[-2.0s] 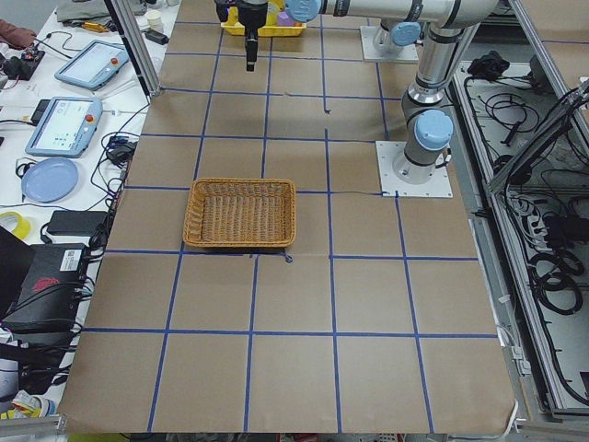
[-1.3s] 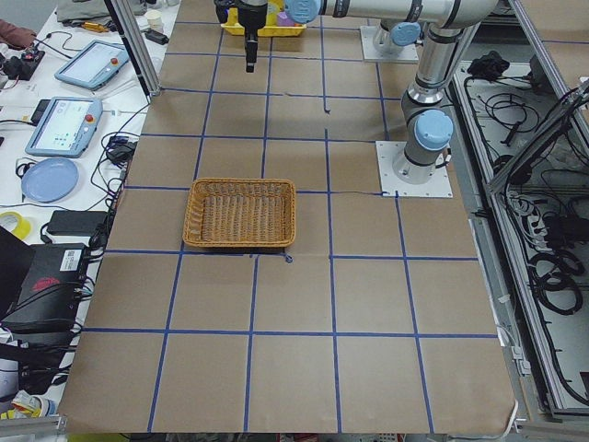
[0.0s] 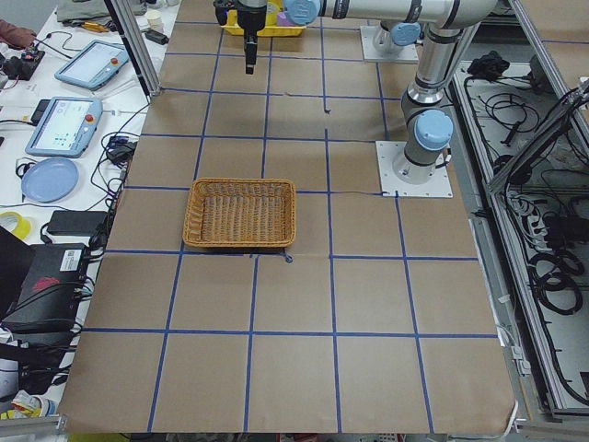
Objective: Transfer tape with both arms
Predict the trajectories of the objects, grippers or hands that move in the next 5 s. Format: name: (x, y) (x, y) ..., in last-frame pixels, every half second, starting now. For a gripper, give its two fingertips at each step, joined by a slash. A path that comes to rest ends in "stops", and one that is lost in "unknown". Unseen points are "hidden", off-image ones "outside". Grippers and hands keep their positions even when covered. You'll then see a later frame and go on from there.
robot's left gripper: (250, 74)/(249, 57) (259, 79)/(257, 62) (266, 75)/(264, 58) (268, 71)/(266, 55) (270, 70)/(269, 54) (272, 71)/(270, 55) (275, 71)/(274, 55) (279, 73)/(277, 57) stops
robot's right gripper: outside outside outside outside outside outside outside outside (270, 5)/outside (270, 8)/(265, 3) (268, 5)/(266, 3)

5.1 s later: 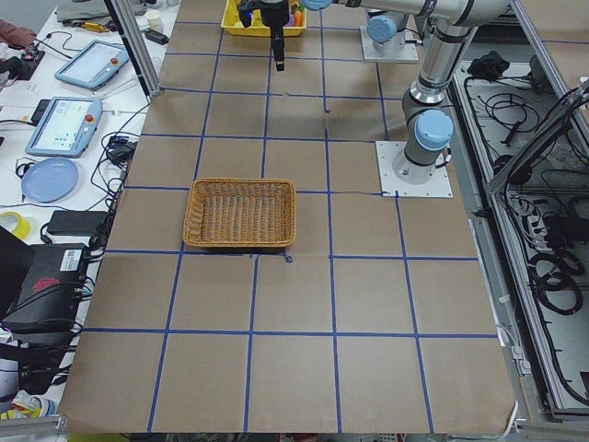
yellow tape roll: hidden hidden hidden hidden (259, 61) (270, 71) (286, 84) (294, 90) stops
robot's left gripper: (281, 71)/(279, 54) (278, 73)/(276, 56) (272, 77)/(270, 59) (277, 86)/(275, 69) (276, 89)/(274, 72) (277, 90)/(274, 73) (277, 91)/(274, 73) (273, 91)/(270, 73) (264, 80)/(264, 62) (269, 81)/(270, 63) (287, 94)/(287, 77)
robot's right gripper: (267, 4)/(266, 2) outside outside (254, 12)/(252, 9) (260, 49)/(260, 46) (280, 77)/(280, 74) (294, 83)/(293, 80) (291, 83)/(289, 72) (280, 45)/(280, 31) (283, 5)/outside outside

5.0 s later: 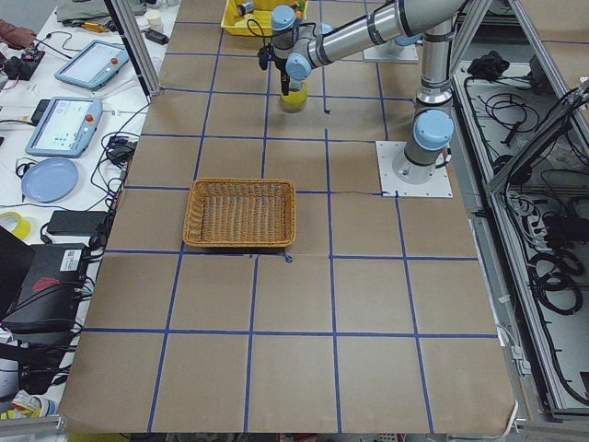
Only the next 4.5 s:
yellow tape roll: (294, 90) (294, 90) (293, 90) (276, 95) (259, 100) (251, 134) (247, 177) (242, 219) stops
robot's left gripper: (286, 94)/(286, 76) (294, 99)/(294, 82) (296, 97)/(296, 90) (287, 89)/(288, 86) (263, 103)/(263, 99) (241, 153)/(241, 148) (241, 208)/(241, 202) (237, 218)/(238, 198) (247, 156)/(246, 134) (258, 89)/(257, 69)

